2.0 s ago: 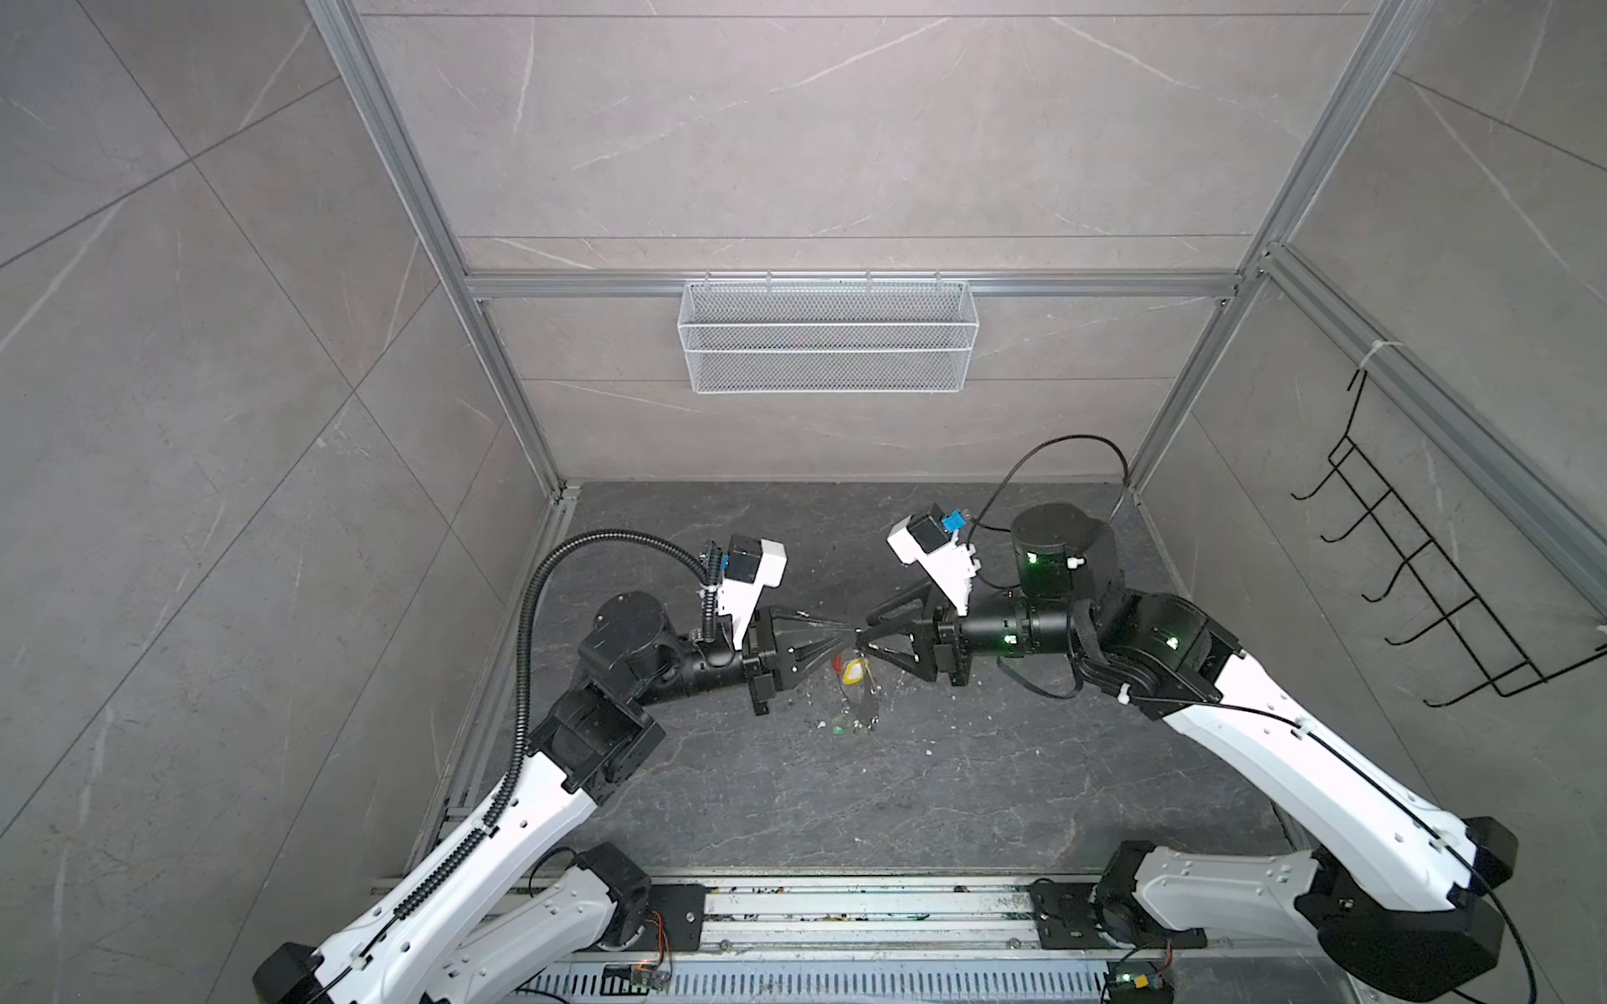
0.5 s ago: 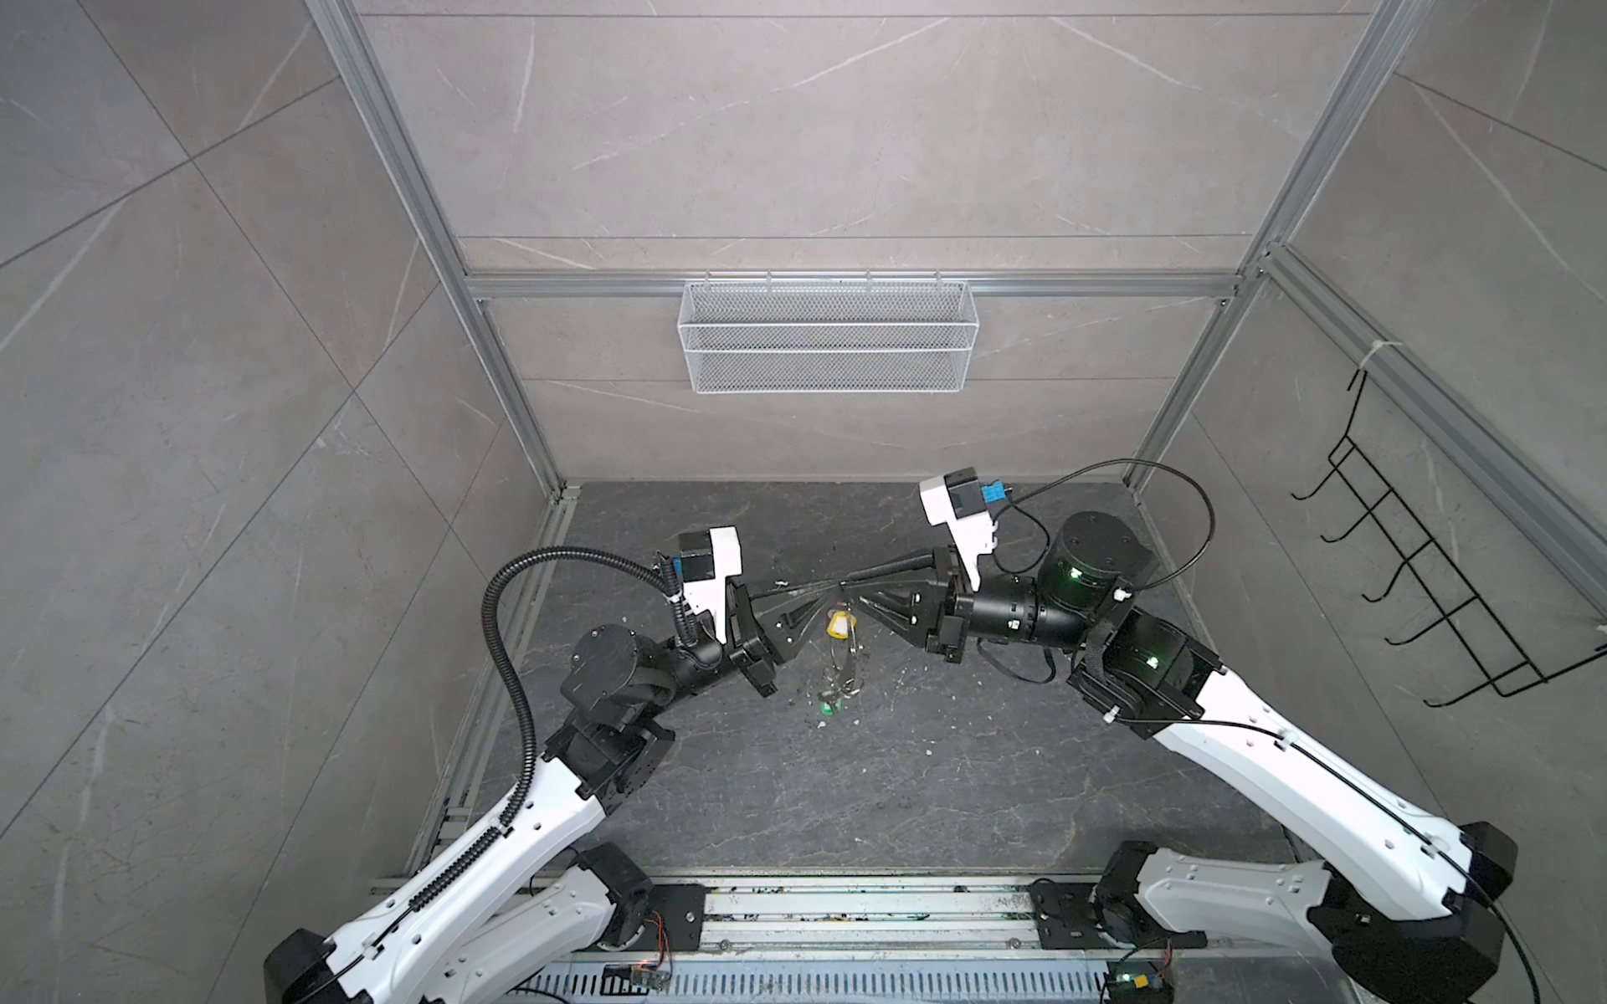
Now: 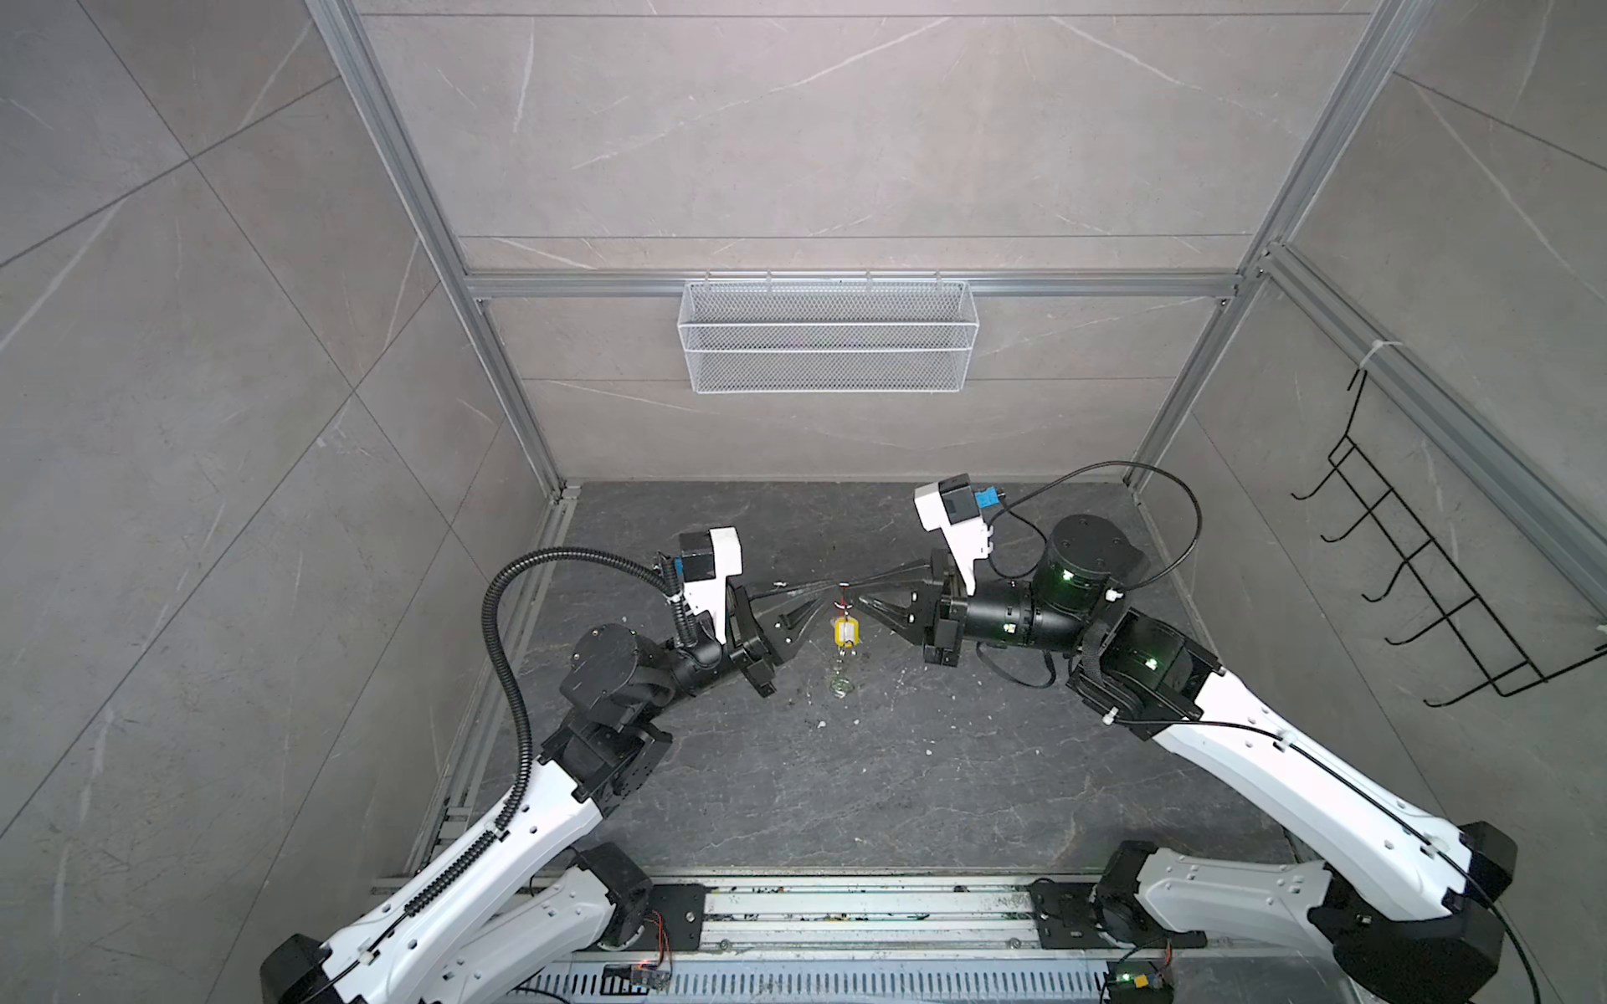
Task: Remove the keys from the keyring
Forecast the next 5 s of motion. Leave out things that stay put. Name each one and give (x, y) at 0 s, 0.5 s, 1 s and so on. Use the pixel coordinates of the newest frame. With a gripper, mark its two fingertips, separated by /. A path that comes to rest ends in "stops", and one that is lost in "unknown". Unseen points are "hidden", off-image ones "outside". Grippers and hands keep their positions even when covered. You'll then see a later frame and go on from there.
large metal keyring: (844, 648) (869, 650) (873, 686) (874, 693) (880, 689) (858, 667) (844, 628) (836, 612) (851, 648) (841, 630) (854, 635)
yellow-tagged key: (846, 630) (871, 640) (878, 676) (879, 685) (881, 679) (861, 656) (847, 616) (854, 602) (846, 617) stops
red-tagged key: (844, 620) (871, 633) (875, 662) (872, 674) (875, 669) (861, 639) (849, 592) (859, 590) (854, 607) (866, 582) (857, 597)
green-tagged key: (839, 685) (866, 673) (862, 725) (863, 725) (878, 719) (851, 697) (839, 662) (839, 660) (839, 705) (836, 653) (847, 676)
left gripper: (839, 585)/(839, 592) (829, 597)/(821, 620) (856, 627)/(852, 645) (871, 643)/(869, 652) (872, 643)/(869, 651) (853, 616)/(853, 621) (837, 573)/(837, 580) (846, 567)/(846, 575) (841, 577)/(841, 585) stops
right gripper: (849, 587)/(854, 597) (866, 595)/(869, 605) (877, 635)/(879, 643) (877, 645)/(879, 652) (874, 641)/(877, 649) (863, 618)/(866, 630) (859, 588)/(866, 611) (849, 585)/(841, 615) (861, 605)/(864, 627) (851, 600)/(846, 625) (844, 611)/(843, 625)

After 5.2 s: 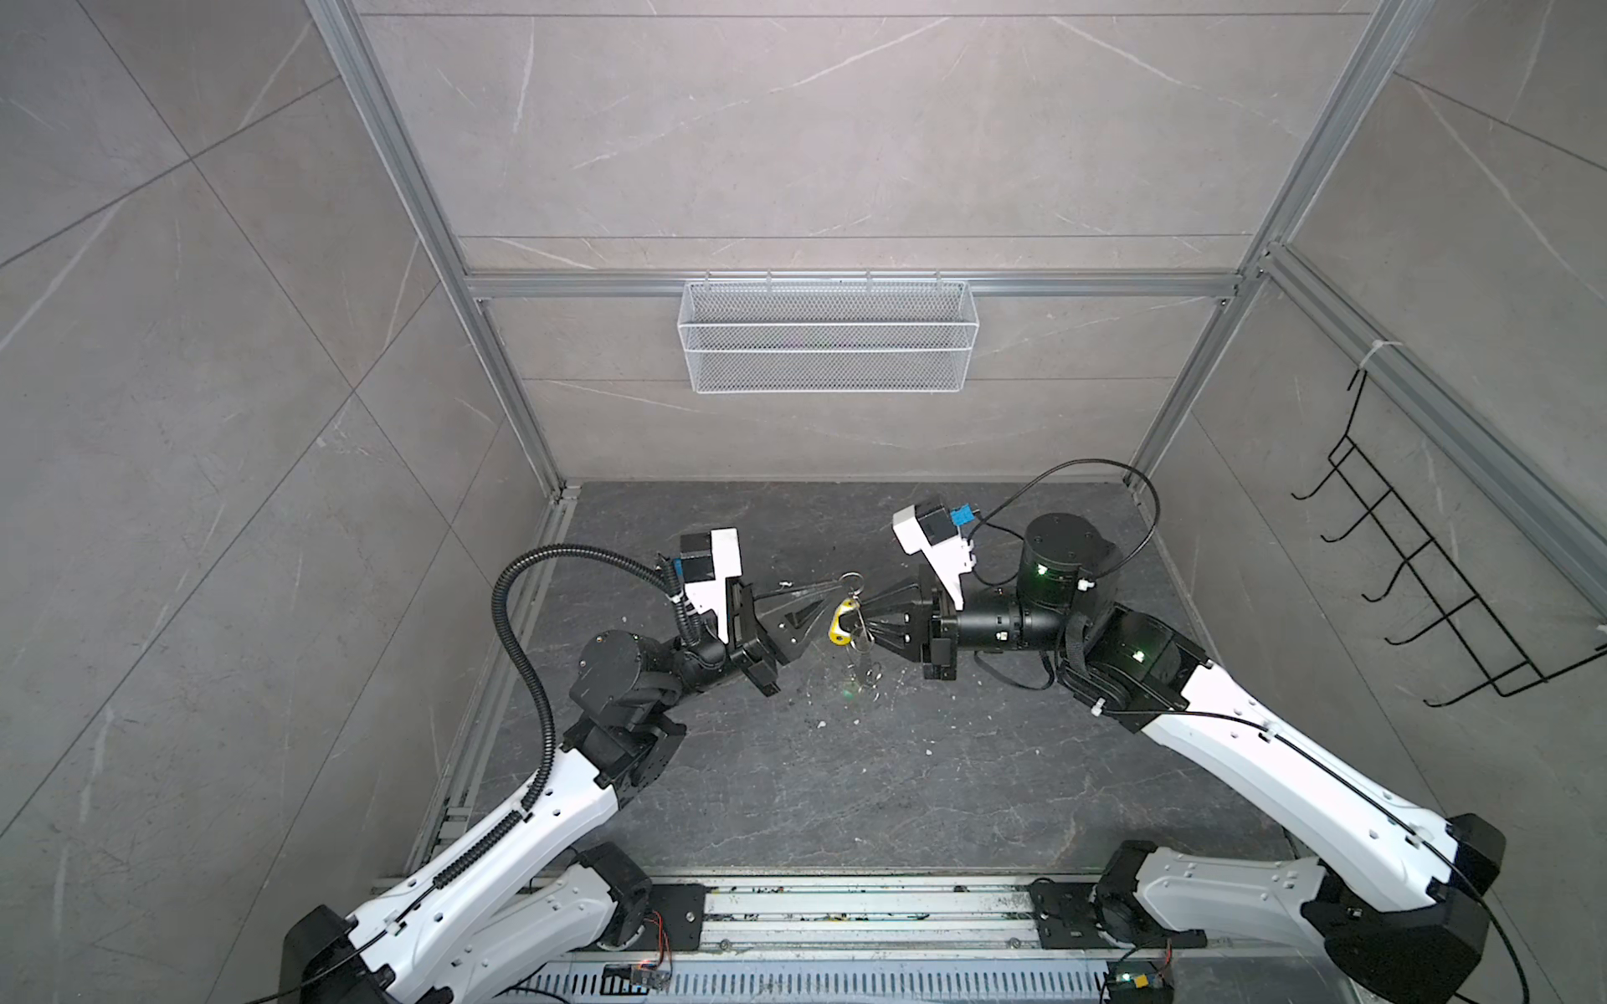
large metal keyring: (859, 638) (844, 640) (835, 646) (838, 657) (842, 668) (850, 678) stops
yellow-tagged key: (844, 622) (848, 618) (849, 619) (857, 623) (868, 627) (878, 629) (883, 624) (878, 616) (870, 613) stops
red-tagged key: (854, 602) (854, 594) (834, 596) (836, 613) (846, 632) (856, 650) (861, 655) (867, 648) stops
left gripper: (841, 580)/(841, 585) (833, 590)/(833, 595) (829, 598)/(829, 603) (835, 609)/(835, 614) (842, 621)/(842, 626) (850, 630)/(850, 636) (856, 630)/(856, 636) (862, 630)/(862, 635) (854, 630)/(856, 641) (836, 630)/(844, 651) (832, 622)/(842, 653)
right gripper: (841, 615)/(841, 625) (841, 615)/(841, 623) (843, 617)/(843, 624) (852, 621)/(852, 628) (863, 624)/(863, 632) (873, 627)/(873, 634) (878, 622)/(878, 630) (873, 615)/(874, 623) (865, 613)/(868, 621) stops

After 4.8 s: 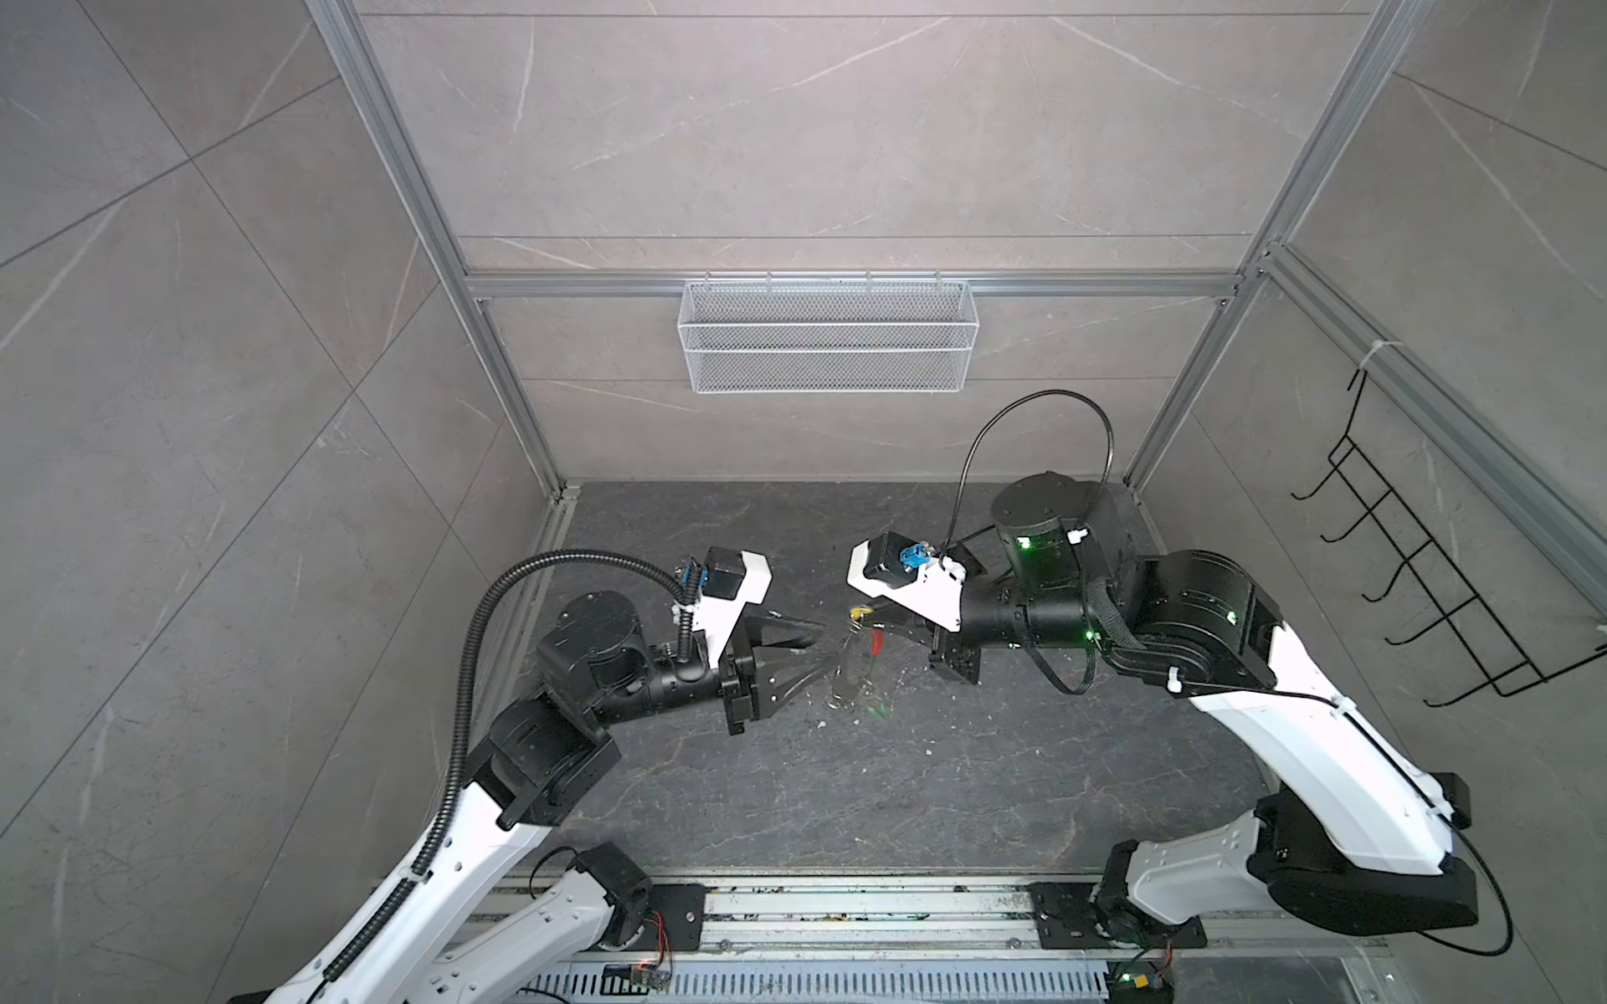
large metal keyring: (849, 668) (865, 674) (867, 679) (856, 674) (856, 673) (858, 673) (861, 673) (846, 668) (831, 664) stops
yellow-tagged key: (861, 615) (863, 619) (864, 618) (866, 613) (863, 610) (860, 608) (856, 605) (837, 600) (818, 595) stops
red-tagged key: (876, 643) (853, 632) (845, 658) (856, 645) (859, 642) (860, 645) (861, 648) (844, 646) (826, 644) stops
green-tagged key: (874, 700) (857, 725) (868, 738) (853, 708) (851, 701) (854, 702) (856, 703) (844, 699) (831, 694) stops
left gripper: (826, 630)/(836, 658) (841, 611)/(851, 647) (854, 619)/(858, 637) (858, 624)/(859, 633) (859, 626)/(859, 633) (860, 627)/(860, 634) (861, 627)/(861, 635) (844, 623)/(844, 631) (826, 619)/(826, 627) stops

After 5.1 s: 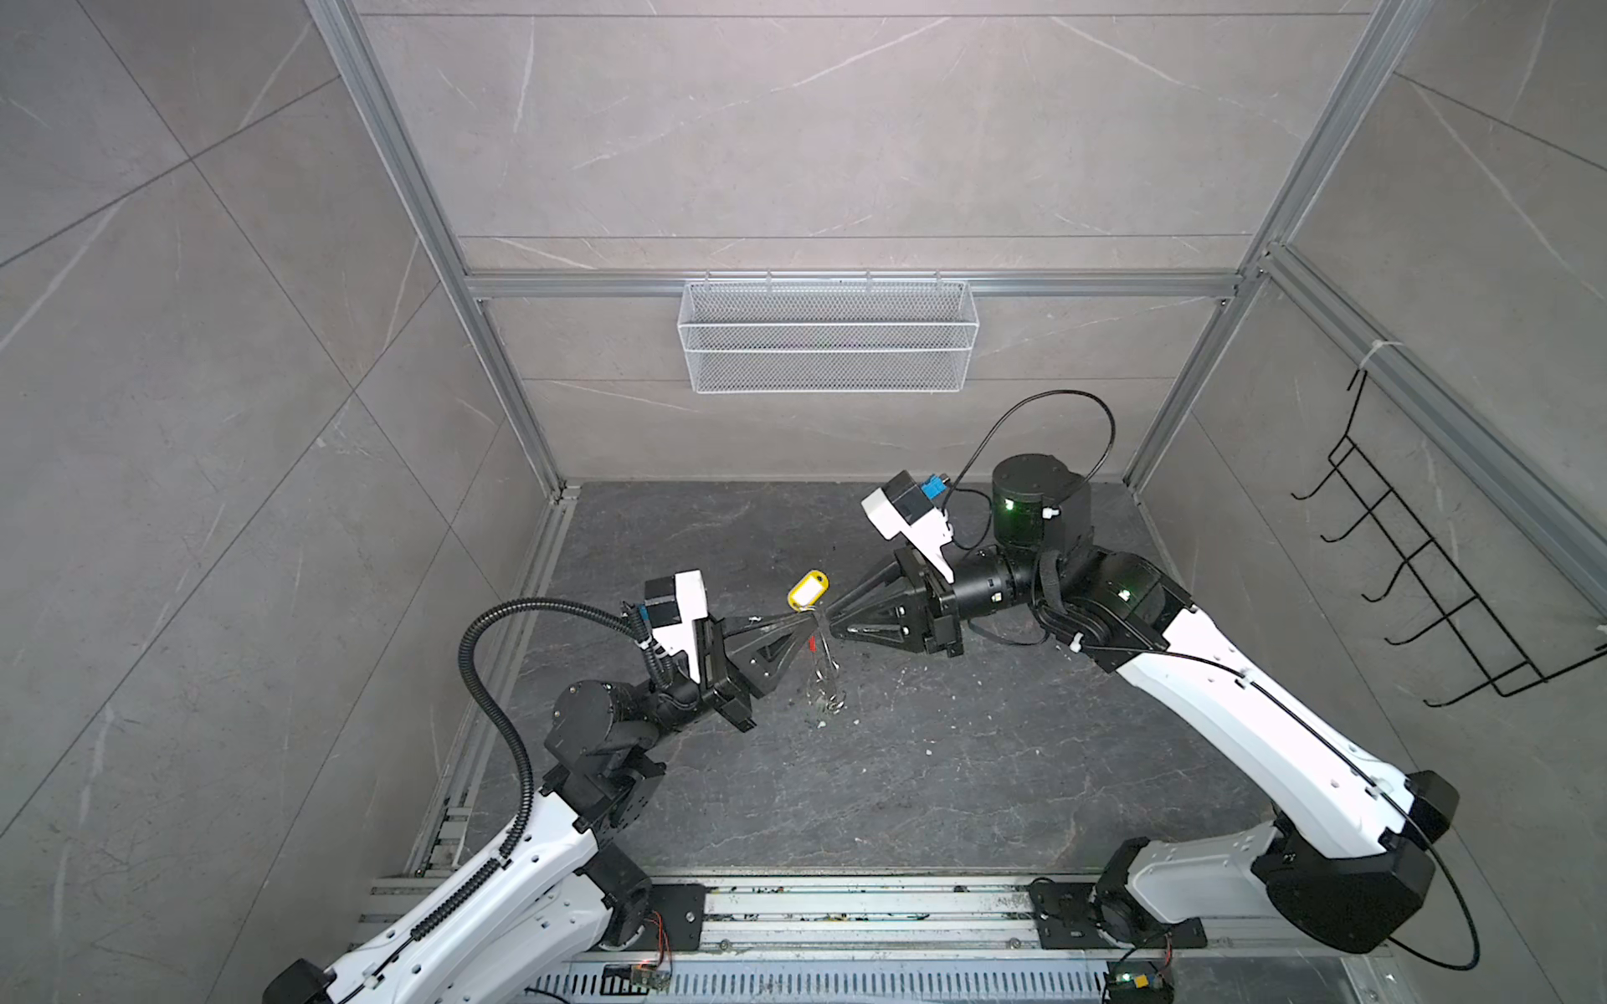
yellow-tagged key: (808, 590) (803, 590) (800, 586) (797, 581) (794, 577) (821, 622) (839, 633) stops
red-tagged key: (816, 645) (806, 650) (813, 647) (819, 643) (826, 640) (859, 635) (854, 650) (856, 650) (856, 648) (844, 653) (850, 659)
left gripper: (816, 615)/(816, 622) (811, 615)/(811, 622) (808, 612)/(811, 626) (804, 608)/(811, 629) (801, 605)/(811, 633) (766, 612)/(778, 645) (788, 612)/(811, 635) (816, 610)/(834, 638) (824, 620)/(836, 648) (830, 617)/(836, 643) (829, 615)/(830, 632)

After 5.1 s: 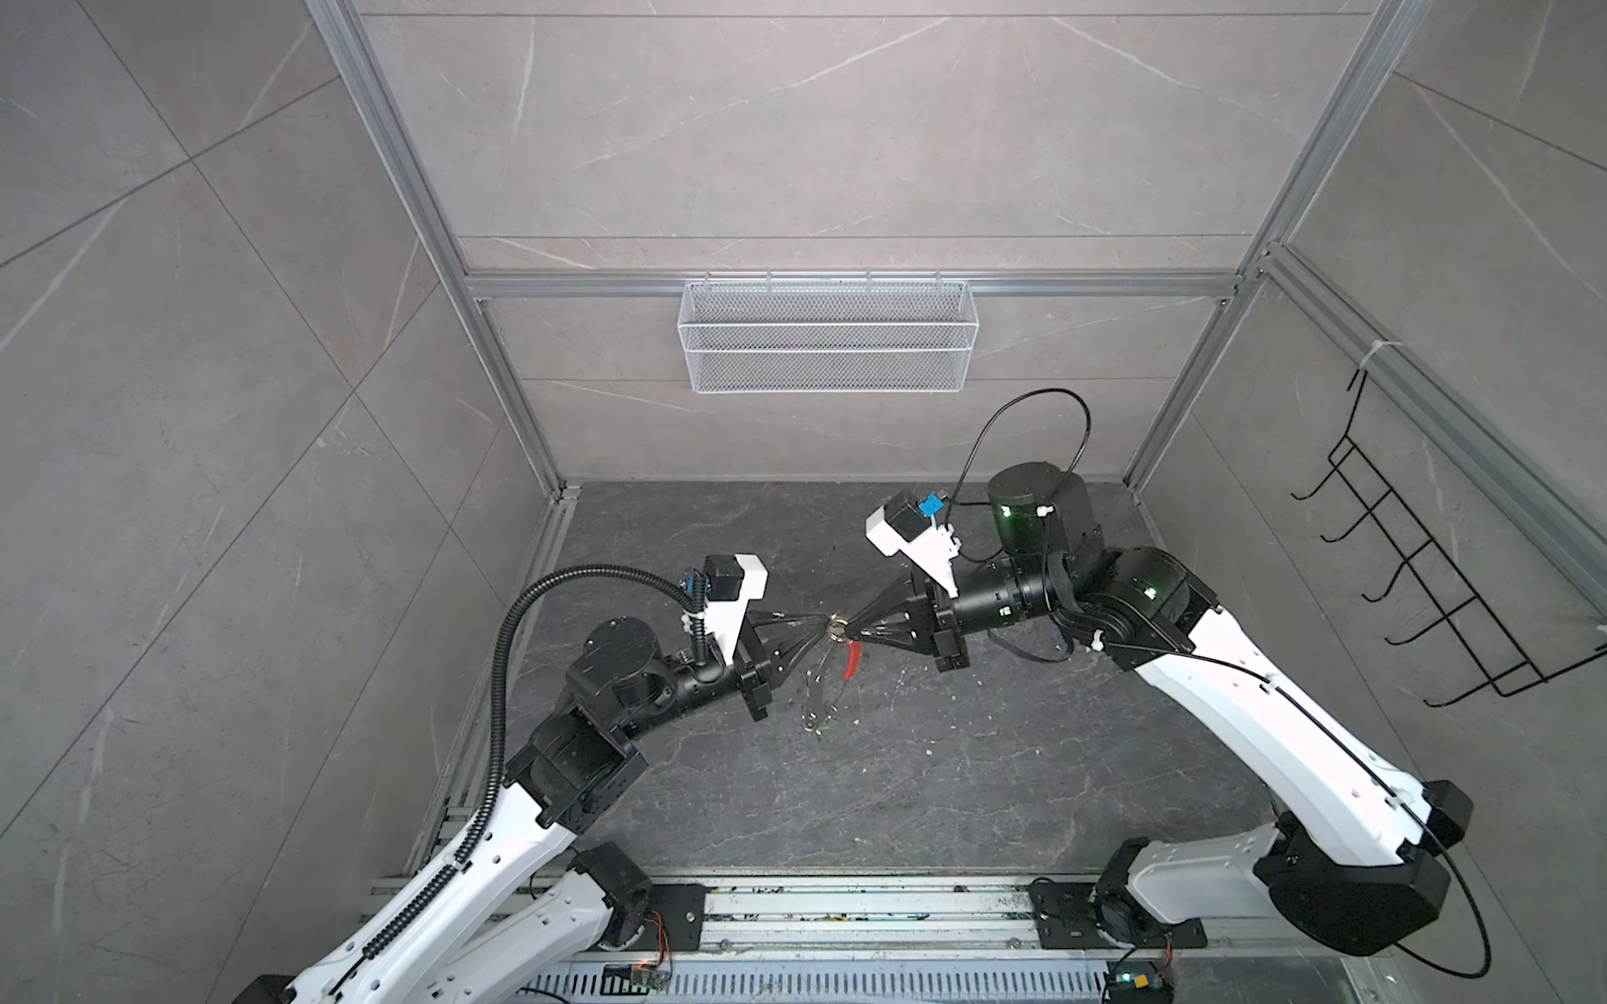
yellow-tagged key: (836, 627) (841, 626) (844, 629) (842, 630) (834, 636) (827, 641) (823, 644) (819, 648) (830, 657) stops
red-tagged key: (851, 660) (857, 651) (862, 655) (871, 660) (841, 666) (814, 672) (807, 682) (801, 693) stops
green-tagged key: (816, 718) (849, 700) (833, 714) (853, 723) (844, 721) (832, 717) (833, 721) (834, 725) (825, 746) (828, 735) (823, 728)
left gripper: (829, 615)/(829, 630) (824, 620)/(831, 635) (835, 625)/(842, 645) (843, 630)/(844, 648) (834, 637)/(834, 648) (825, 641)/(825, 649) (823, 644)/(823, 652) (821, 648)/(821, 655) (834, 656)/(834, 664) stops
right gripper: (844, 627)/(846, 635) (851, 625)/(853, 633) (854, 627)/(856, 635) (854, 630)/(856, 638) (854, 626)/(856, 633) (854, 619)/(856, 629) (857, 609)/(855, 626) (859, 600)/(854, 622) (868, 607)/(862, 638) (867, 626)/(865, 659) (856, 641)/(860, 681)

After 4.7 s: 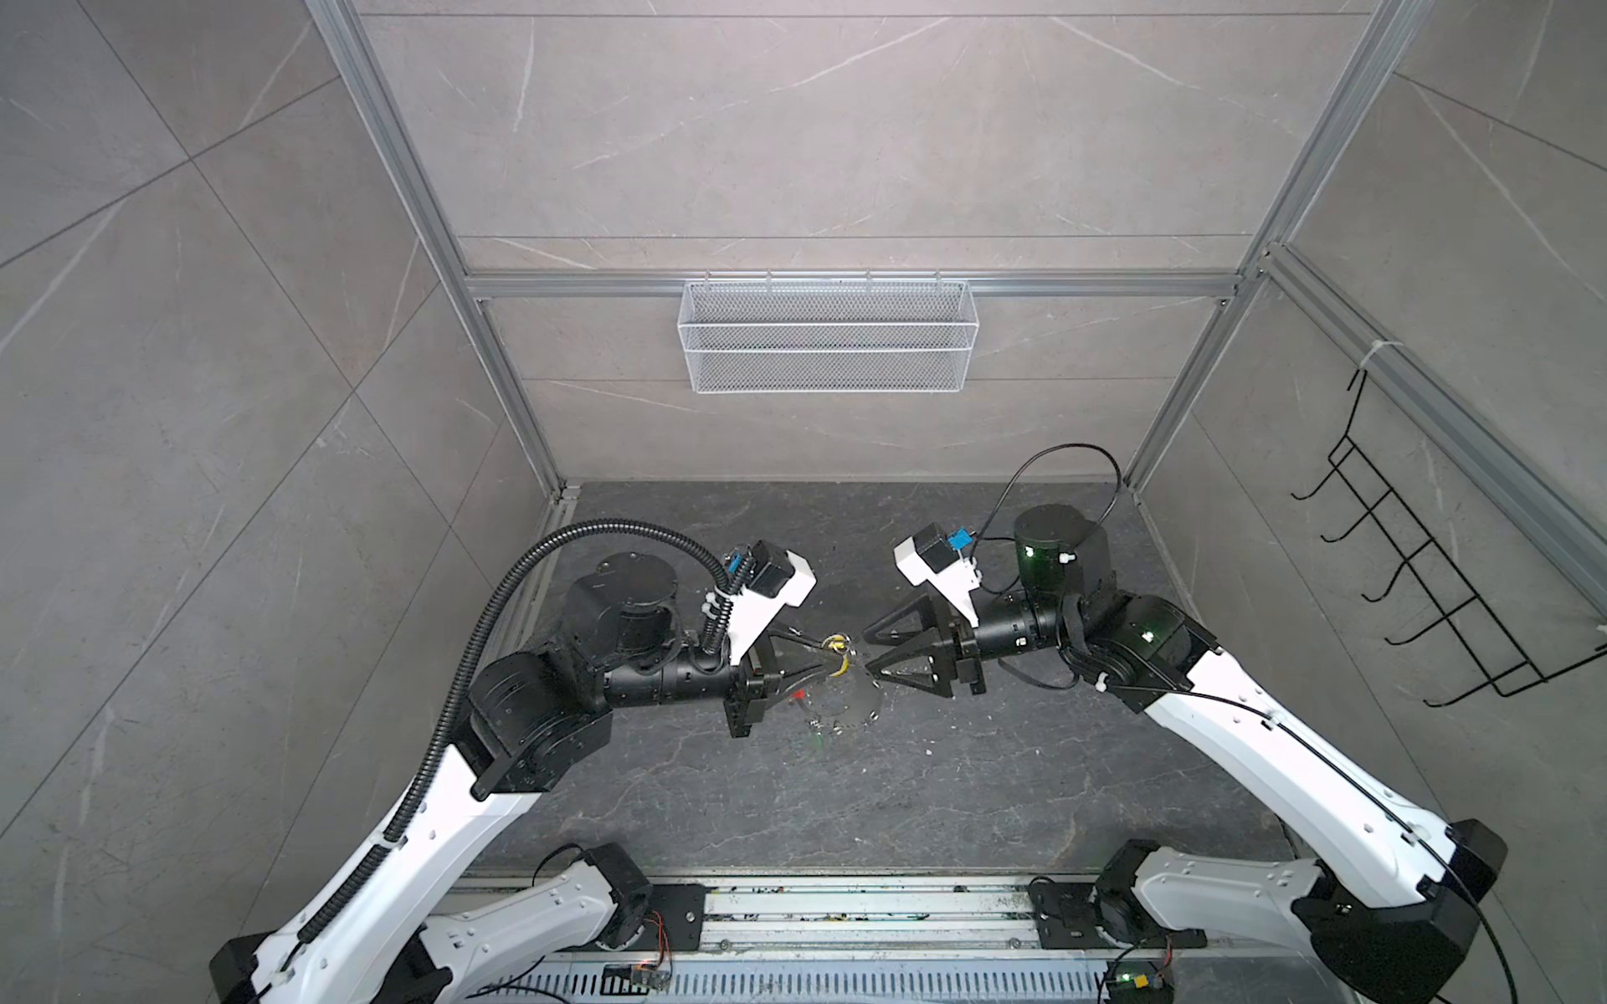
large metal keyring: (844, 690) (839, 688) (846, 703) (826, 710) (841, 702) (849, 704) (836, 700) (831, 690) (823, 678) (817, 663) (816, 651)
yellow-tagged key: (836, 655) (839, 663) (836, 670) (836, 675) (838, 675) (844, 672) (842, 668) (837, 654) (829, 639) (820, 629) (813, 631)
red-tagged key: (796, 695) (811, 695) (813, 718) (806, 725) (804, 719) (814, 716) (805, 713) (789, 695) (783, 672) (786, 640) (789, 611)
green-tagged key: (819, 725) (826, 730) (839, 756) (806, 773) (819, 756) (838, 741) (826, 743) (813, 737) (798, 725) (789, 710) (797, 692)
right gripper: (864, 638)/(866, 668) (851, 643)/(856, 690) (864, 622)/(861, 675) (861, 627)/(861, 678) (876, 630)/(876, 688) (864, 648)/(860, 702) (847, 663)/(844, 695) (840, 655)/(839, 668) (833, 643)/(833, 653) (827, 630)/(827, 639) (825, 619)/(825, 627)

